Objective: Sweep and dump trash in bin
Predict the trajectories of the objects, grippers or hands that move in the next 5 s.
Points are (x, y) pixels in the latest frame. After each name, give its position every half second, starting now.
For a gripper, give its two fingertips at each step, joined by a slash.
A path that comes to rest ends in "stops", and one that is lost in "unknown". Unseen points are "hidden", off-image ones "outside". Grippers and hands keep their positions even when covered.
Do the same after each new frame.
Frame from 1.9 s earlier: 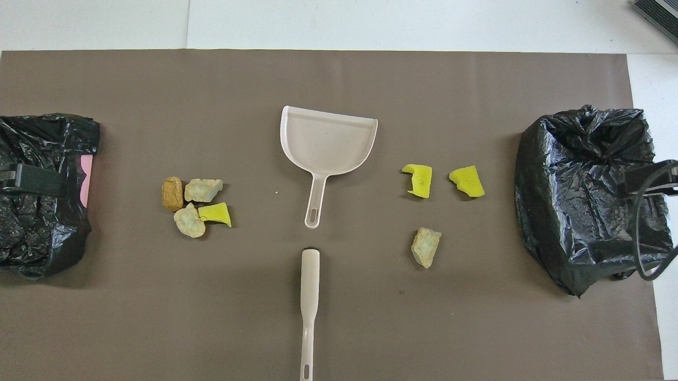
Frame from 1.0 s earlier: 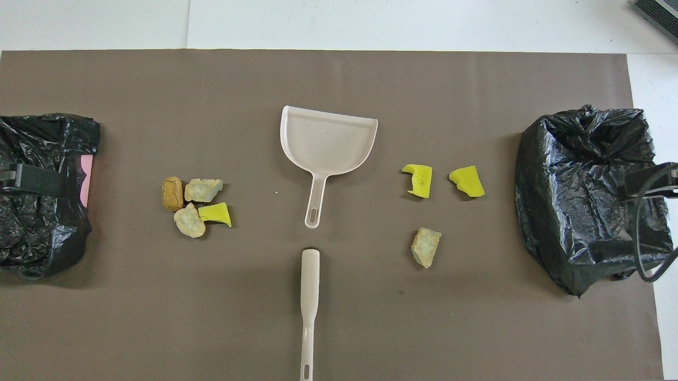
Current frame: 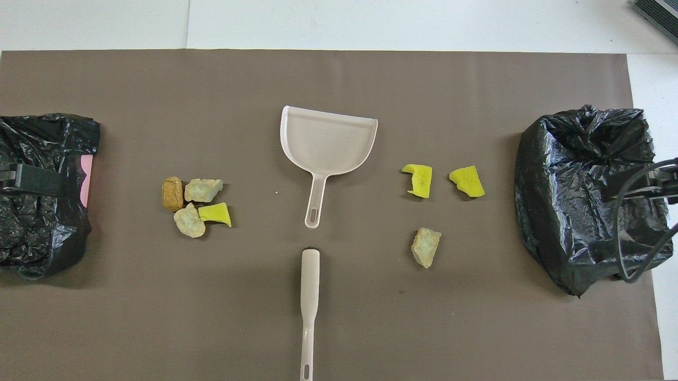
beige dustpan: (327, 148) (327, 148) (327, 148) (327, 148) (327, 148) (327, 148) (328, 148) (332, 142) (347, 127) (365, 148) (383, 169)
robot's left gripper: (59, 189)/outside (59, 189)/outside (59, 189)/outside (59, 189)/outside (112, 208)/(51, 204) (131, 264)/(74, 258) (133, 260)/(77, 255) (157, 265)/(102, 261) (242, 295)/(192, 290) (310, 326)/(266, 324) (328, 350)/(287, 346)
robot's right gripper: (655, 192)/(595, 192) (582, 174)/(528, 177) (514, 166)/(467, 165) (443, 170)/(400, 165) (369, 188)/(330, 176) (333, 196)/(296, 184) (325, 195)/(305, 188) (325, 183)/(312, 178) (362, 172)/(347, 171) (420, 174)/(406, 180) (441, 184)/(432, 196)

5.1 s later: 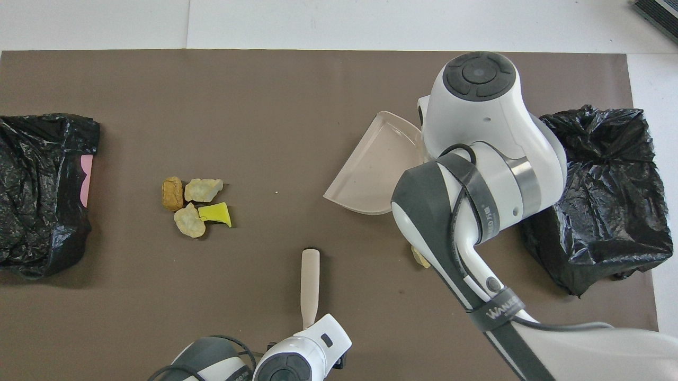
beige dustpan: (386, 171) (386, 185) (386, 187) (381, 191) (360, 211) (345, 226) (340, 226) (328, 226) stops
beige hand brush: (309, 310) (309, 310) (299, 296) (260, 265) (181, 228) (115, 201) (173, 206) (237, 234) (265, 244) (166, 243) (170, 277)
brown bread nugget: (173, 194) (173, 194) (173, 194) (173, 194) hidden (175, 194) (195, 200) (260, 230) (295, 249) stops
pale oblong bread piece: (202, 190) (202, 190) (202, 190) (202, 190) (202, 190) (204, 190) (221, 192) (274, 203) (300, 214) stops
pale rounded bread piece with striped crust: (189, 221) (189, 221) (189, 221) (189, 221) (189, 221) (190, 222) (193, 224) hidden hidden (203, 239) (203, 239)
yellow sponge wedge: (216, 214) (216, 214) (216, 214) (216, 214) (216, 214) (217, 214) (230, 219) (278, 243) (317, 257) stops
robot's left gripper: (330, 351)/(289, 347) (317, 344)/(302, 343) (302, 322)/(291, 321) (224, 275)/(211, 277) (128, 244)/(115, 244) (121, 223)/(109, 222) (165, 234)/(154, 232) (229, 262)/(218, 259) (267, 276)/(256, 274) (172, 275)/(159, 278) (168, 314)/(156, 318)
robot's right gripper: (443, 186)/(434, 198) (443, 193)/(438, 207) (442, 193)/(438, 207) (423, 200)/(421, 214) (398, 213)/(398, 227) (393, 215)/(393, 229) (387, 217)/(387, 231) (379, 221)/(378, 234) stops

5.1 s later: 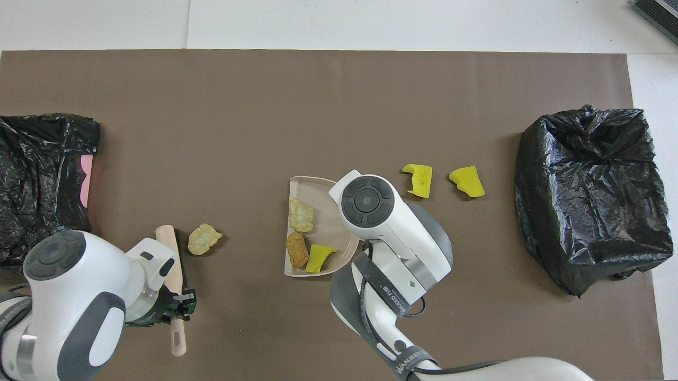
beige dustpan: (326, 226) (326, 226) (327, 226) (333, 225) (345, 210) (391, 194) (437, 178) (478, 165) (520, 163) (611, 166) (656, 174)
beige hand brush: (172, 286) (233, 270) (272, 267) (292, 266) (249, 264) (272, 280) (298, 297) (319, 311) (322, 310) (328, 308) (332, 309)
brown bread nugget: (297, 250) (297, 250) (299, 250) (311, 247) (319, 232) (364, 220) (409, 208) (450, 198) (489, 196) (578, 198) (627, 206)
pale oblong bread piece: (301, 215) (301, 215) (314, 215) (322, 214) (332, 198) (376, 183) (419, 168) (459, 154) (498, 152) (587, 155) (631, 166)
pale rounded bread piece with striped crust: (203, 239) (253, 220) (292, 216) (300, 217) (309, 200) (349, 187) (390, 173) (427, 161) (466, 158) (550, 160) (584, 172)
yellow sponge wedge: (319, 257) (319, 257) (320, 256) (334, 255) (341, 239) (387, 226) (434, 213) (476, 202) (514, 200) (604, 204) (656, 212)
robot's left gripper: (185, 314)/(174, 317) (244, 298)/(232, 299) (278, 298)/(267, 296) (293, 297)/(282, 294) (251, 298)/(239, 296) (255, 315)/(242, 315) (306, 340)/(294, 340) (328, 344)/(316, 344) (335, 337)/(324, 338) (338, 336)/(324, 338) (340, 315)/(300, 322)
robot's right gripper: (380, 221)/(379, 234) (381, 221)/(380, 234) (382, 220)/(382, 233) (390, 216)/(390, 229) (399, 204)/(399, 218) (422, 184)/(421, 198) (474, 163)/(475, 178) (551, 152)/(553, 167) (632, 150)/(633, 166) outside outside

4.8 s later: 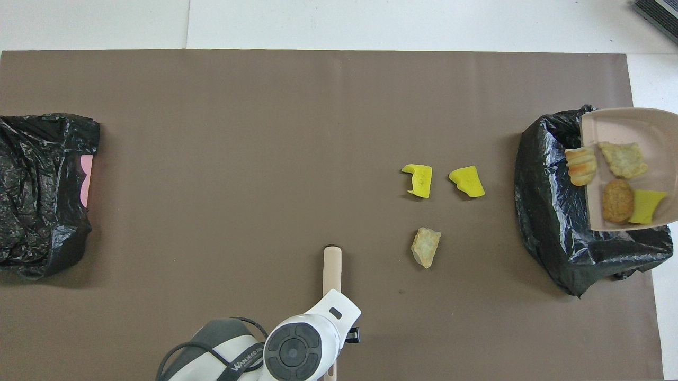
beige dustpan: (648, 168) (670, 184) (671, 183) (674, 184) (669, 182) (604, 178) (556, 175) (484, 162) (441, 157) (373, 164) (335, 156)
brown bread nugget: (618, 201) (638, 214) (585, 209) (573, 197) (568, 192) hidden hidden hidden hidden (568, 192) (568, 192)
pale oblong bread piece: (624, 160) (642, 176) (626, 175) (590, 174) (575, 174) hidden hidden hidden hidden (575, 174) (575, 174)
pale rounded bread piece with striped crust: (582, 165) (588, 185) (588, 185) (589, 187) (589, 187) hidden hidden hidden hidden (589, 187) (589, 187)
yellow sponge wedge: (646, 206) (670, 221) (644, 220) (629, 224) (623, 225) (623, 225) (623, 225) hidden hidden (623, 225) (623, 225)
robot's left gripper: (346, 330)/(310, 334) (303, 264)/(263, 277) (222, 237)/(180, 249) (157, 223)/(113, 230) (111, 212)/(60, 216) (69, 201)/(8, 205) (46, 189)/outside (48, 192)/outside (46, 195)/outside (46, 197)/outside (44, 200)/outside
robot's right gripper: outside outside outside outside outside outside (582, 174)/(579, 189) (509, 185)/(500, 198) (445, 206)/(432, 214) (372, 221)/(357, 223) (344, 200)/(330, 199)

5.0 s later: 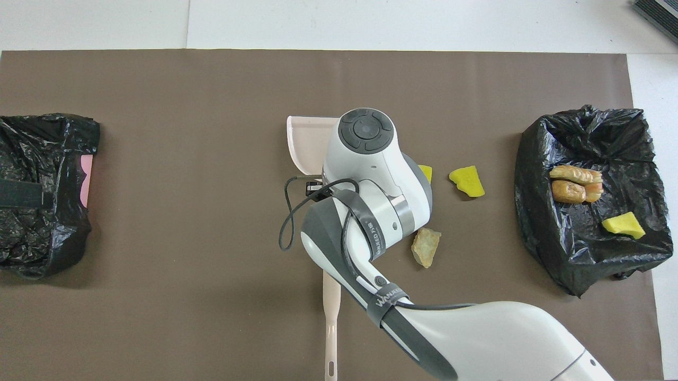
beige dustpan: (335, 157) (339, 150) (339, 152) (339, 152) (339, 152) (339, 152) (339, 152) (339, 152) (324, 144) (297, 136) (286, 152)
beige hand brush: (332, 309) (332, 309) (332, 309) (332, 309) (332, 309) (332, 309) (332, 309) (333, 309) (351, 303) (402, 283) (482, 250)
robot's left gripper: (44, 200)/outside (46, 202)/outside (64, 141)/(2, 150) (166, 106)/(116, 117) (278, 128)/(233, 136) (335, 167)/(294, 169) (348, 195)/(309, 194) (346, 203)/(318, 203) (323, 202)/(310, 200) (261, 180)/(249, 173) (230, 188)/(222, 177)
robot's right gripper: (344, 201)/(330, 200) (349, 193)/(323, 191) (366, 211)/(323, 210) (365, 275)/(319, 277) (374, 315)/(330, 317) (359, 329)/(318, 334) (352, 336)/(321, 338) (342, 336)/(332, 336) (346, 335)/(335, 335) (419, 312)/(407, 312) (496, 272)/(484, 271)

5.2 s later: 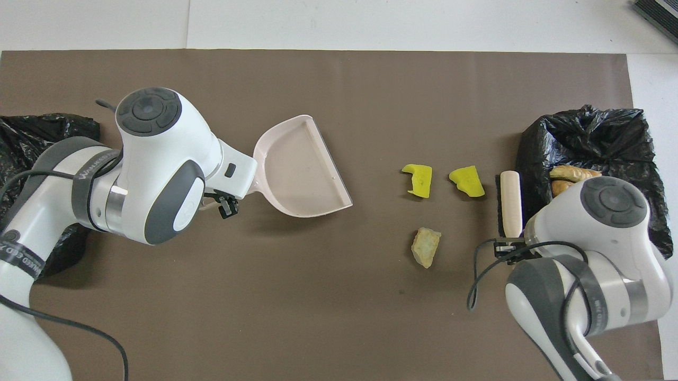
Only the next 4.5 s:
beige dustpan: (293, 170) (318, 213) (310, 221) (308, 220) (311, 218) (312, 223) (312, 223) (311, 224) (302, 215) (287, 198)
beige hand brush: (514, 236) (492, 233) (409, 242) (360, 265) (393, 282) (434, 315) (425, 319) (395, 306) (379, 290) (374, 277)
notched yellow sponge piece: (418, 180) (412, 181) (356, 192) (307, 196) (309, 194) (314, 199) (314, 199) (313, 200) (301, 193) (279, 177)
yellow sponge chunk: (467, 181) (458, 181) (377, 186) (328, 204) (329, 205) (333, 213) (333, 213) (331, 213) (320, 205) (300, 188)
pale angular bread piece: (426, 247) (424, 248) (411, 260) hidden (403, 268) (403, 268) (397, 267) (378, 264) (347, 247) (311, 222)
robot's left gripper: (234, 205)/(229, 192) (256, 235)/(253, 222) (249, 243)/(245, 230) (250, 246)/(246, 234) (251, 243)/(246, 230) (250, 242)/(247, 229) (250, 242)/(247, 229) (249, 244)/(246, 231) (248, 247)/(243, 234) (235, 237)/(228, 226)
robot's right gripper: (526, 258)/(514, 258) (502, 252)/(491, 252) (424, 262)/(414, 265) (377, 290)/(368, 294) (410, 307)/(399, 310) (443, 348)/(431, 347) (433, 356)/(422, 353) (381, 324)/(370, 323) (353, 310)/(342, 312) (384, 308)/(372, 310)

